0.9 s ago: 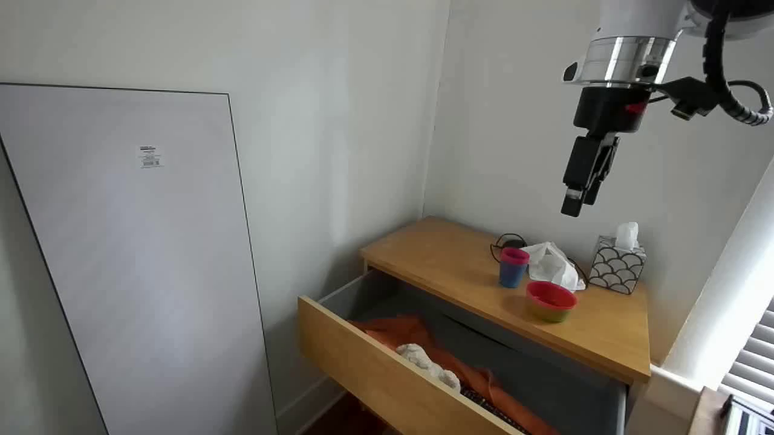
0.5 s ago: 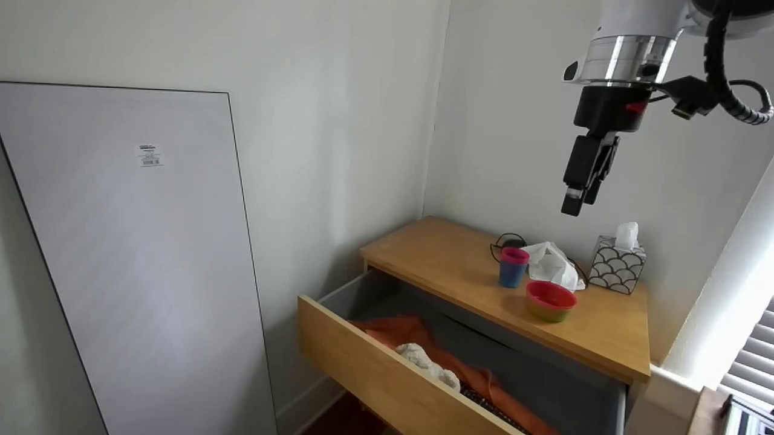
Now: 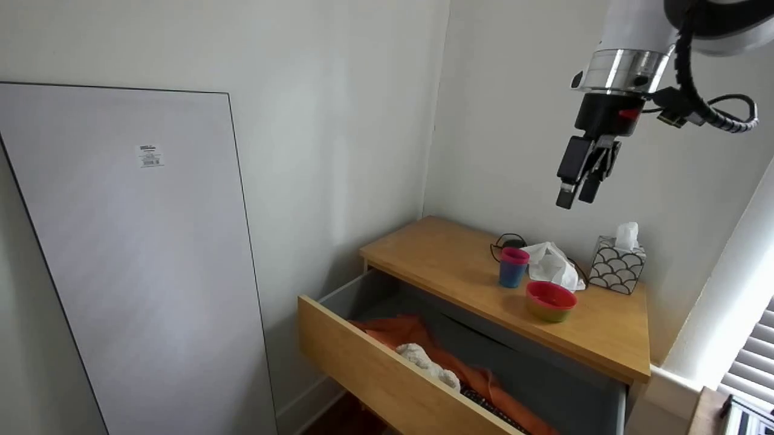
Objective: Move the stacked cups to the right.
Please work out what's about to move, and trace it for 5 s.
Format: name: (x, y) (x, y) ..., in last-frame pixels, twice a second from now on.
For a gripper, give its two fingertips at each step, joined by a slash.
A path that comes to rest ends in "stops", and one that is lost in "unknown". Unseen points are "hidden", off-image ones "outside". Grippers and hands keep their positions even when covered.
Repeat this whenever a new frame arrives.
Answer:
stacked blue and pink cups: (513, 267) (513, 267) (513, 267) (513, 267) (513, 267) (513, 267) (513, 267) (513, 267) (514, 267) (528, 267) (551, 266)
gripper: (584, 201)/(565, 207) (580, 218)/(556, 222) (559, 226)/(538, 237) (555, 229)/(534, 241) (544, 231)/(526, 243) (530, 237)/(517, 252) (521, 245)/(511, 258) (516, 255)/(510, 261) (514, 259)/(511, 262) (516, 259)/(515, 259) (541, 252)/(540, 252)

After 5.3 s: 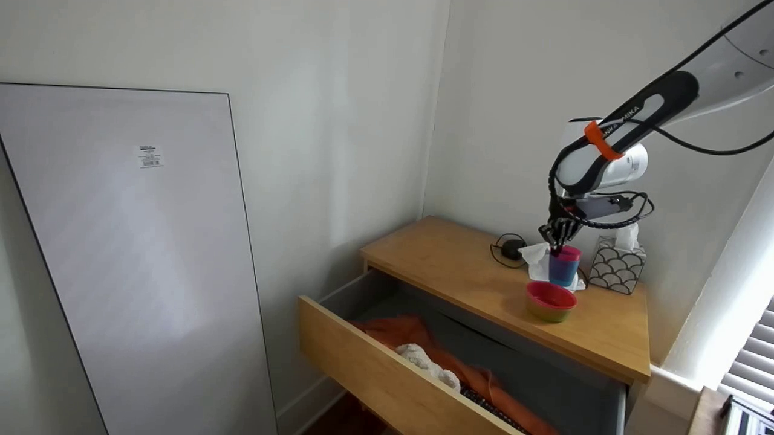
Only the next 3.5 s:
stacked blue and pink cups: (564, 266) (602, 282) (640, 298) (642, 301) (640, 302) stops
gripper: (557, 255)/(556, 255) (586, 267)/(585, 267) (627, 282)/(625, 282) (634, 278)/(632, 278) (629, 282)/(627, 282) (624, 288)/(620, 287) (633, 284)/(607, 279) (636, 241)/(598, 239)

